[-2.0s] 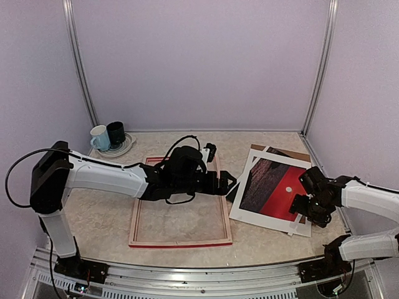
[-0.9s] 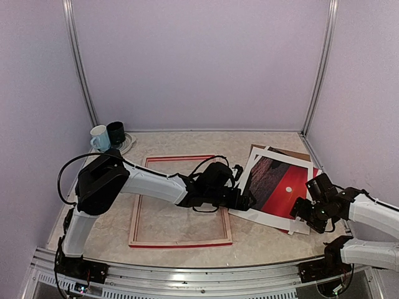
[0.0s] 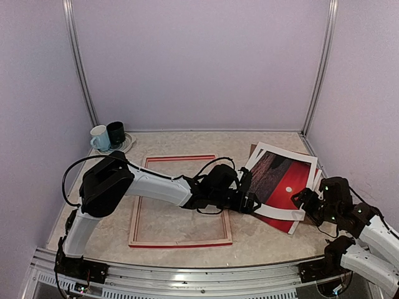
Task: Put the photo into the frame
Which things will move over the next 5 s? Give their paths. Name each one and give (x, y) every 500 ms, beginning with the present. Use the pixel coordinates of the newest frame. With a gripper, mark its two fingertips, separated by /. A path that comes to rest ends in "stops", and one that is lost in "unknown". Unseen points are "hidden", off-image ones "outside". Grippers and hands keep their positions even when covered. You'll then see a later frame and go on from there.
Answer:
white mat border: (279, 183) (277, 181) (276, 179) (275, 178) (274, 177) (274, 175) (275, 172) (275, 166) (263, 158) (226, 167) (195, 177)
robot's left gripper: (241, 202)/(260, 206) (241, 203)/(260, 206) (243, 203)/(262, 207) (246, 204)/(265, 208) (247, 204)/(265, 208) (247, 204)/(265, 208) (224, 181)/(244, 181) (171, 180)/(191, 178) (139, 189)/(157, 183) (126, 196)/(145, 188) (118, 200)/(136, 191)
robot's right gripper: (292, 197)/(306, 211) (290, 195)/(299, 209) (288, 193)/(295, 207) (287, 193)/(295, 207) (285, 193)/(292, 207) (288, 202)/(288, 202) (294, 193)/(294, 193) (291, 184)/(291, 184) (286, 172)/(286, 172) (257, 172)/(257, 172) (228, 190)/(228, 190)

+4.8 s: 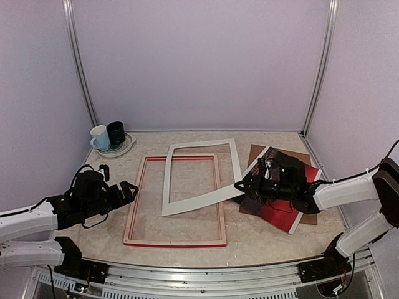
white mat border: (201, 174) (183, 184) (183, 189) (181, 192) (178, 194) (176, 195) (174, 195) (176, 196) stops
robot's left gripper: (119, 198)/(137, 188) (116, 205)/(134, 195) (117, 209)/(134, 199) (119, 209)/(136, 198) (120, 208)/(137, 198) (121, 208)/(137, 197) (121, 208)/(137, 197) (121, 208)/(137, 197) (121, 208)/(137, 197) (125, 203)/(143, 193) (144, 198)/(165, 194)
robot's right gripper: (235, 185)/(235, 186) (221, 199)/(221, 199) (221, 206)/(221, 206) (217, 208)/(217, 208) (211, 209)/(211, 209) (200, 212)/(201, 213) (190, 208)/(201, 212) (204, 216)/(224, 219) (223, 199)/(246, 202) (259, 196)/(281, 204) (268, 201)/(289, 212)

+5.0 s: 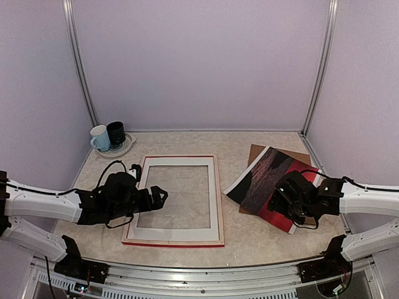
red sunset photo with white back: (276, 187) (276, 187) (276, 187) (276, 187) (275, 186) (275, 185) (274, 183) (272, 176) (265, 170) (252, 165) (232, 167)
robot's left gripper: (145, 198)/(167, 194) (175, 195)/(198, 197) (189, 197)/(213, 202) (209, 186)/(233, 191) (210, 190)/(233, 195) (210, 190)/(233, 196) (209, 190)/(232, 196) (205, 184)/(229, 190) (185, 181)/(208, 182) (163, 180)/(186, 178) (155, 178)/(177, 174)
robot's right gripper: (269, 202)/(290, 212) (281, 214)/(300, 227) (282, 220)/(298, 234) (284, 217)/(294, 233) (286, 224)/(291, 231) (292, 225)/(292, 226) (291, 214)/(291, 214) (287, 188)/(287, 188) (273, 168)/(273, 169) (259, 151)/(259, 151) (228, 168)/(228, 168)

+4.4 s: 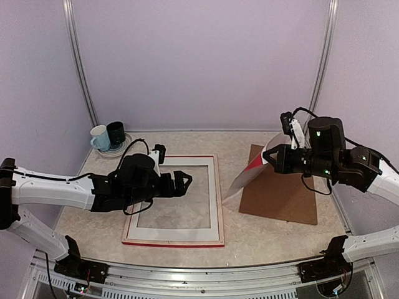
red sunset photo with white back: (257, 165) (237, 167) (218, 168) (199, 170) (182, 178) (169, 187) (166, 196) stops
robot's left gripper: (168, 180)/(191, 178) (156, 176)/(179, 173) (154, 179)/(176, 174) (149, 180)/(171, 174) (133, 187)/(154, 180) (118, 191)/(137, 180) (110, 200)/(127, 187) (107, 202)/(123, 188) (117, 196)/(130, 183) (126, 193)/(133, 184) (127, 190)/(129, 188)
robot's right gripper: (264, 154)/(264, 154) (236, 162)/(236, 162) (221, 156)/(221, 156) (195, 180)/(195, 180) (182, 187)/(182, 186) (156, 190)/(157, 189) (151, 199)/(159, 194) (174, 180)/(187, 176) (185, 188)/(198, 185) (206, 194)/(219, 192) (212, 198)/(225, 196)

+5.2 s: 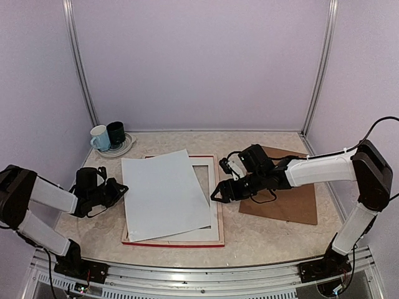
red sunset photo with white back: (165, 195) (161, 194) (158, 193) (156, 194) (157, 198) (156, 199) (156, 202) (157, 206) (162, 201) (167, 197) (169, 195)
robot's left gripper: (126, 188)/(127, 188) (122, 186)/(122, 186) (118, 183)/(118, 182) (115, 181)/(115, 181) (114, 186)/(114, 186) (115, 190)/(115, 189) (114, 189)/(114, 188) (115, 194)/(115, 194) (119, 187)/(120, 186) (129, 182)/(130, 181) (136, 181)/(138, 179)
robot's right gripper: (212, 198)/(225, 196) (212, 199)/(225, 198) (205, 192)/(217, 191) (200, 197)/(213, 196) (193, 201)/(205, 201) (193, 202)/(205, 201) (194, 204)/(207, 203) (196, 205)/(209, 204) (198, 201)/(211, 200) (205, 200)/(218, 199) (210, 198)/(224, 197)

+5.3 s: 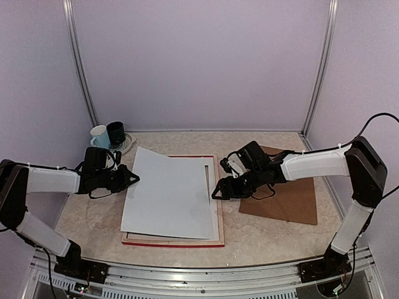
red sunset photo with white back: (170, 195) (172, 196) (171, 193) (172, 193) (171, 191) (178, 198) stops
robot's left gripper: (137, 179)/(139, 178) (141, 179)/(142, 179) (143, 171)/(143, 170) (146, 169)/(146, 169) (144, 167)/(144, 167) (146, 185)/(146, 184) (144, 182)/(145, 181) (147, 187)/(148, 185) (148, 185)/(149, 183) (146, 189)/(151, 184) (142, 183)/(153, 173)

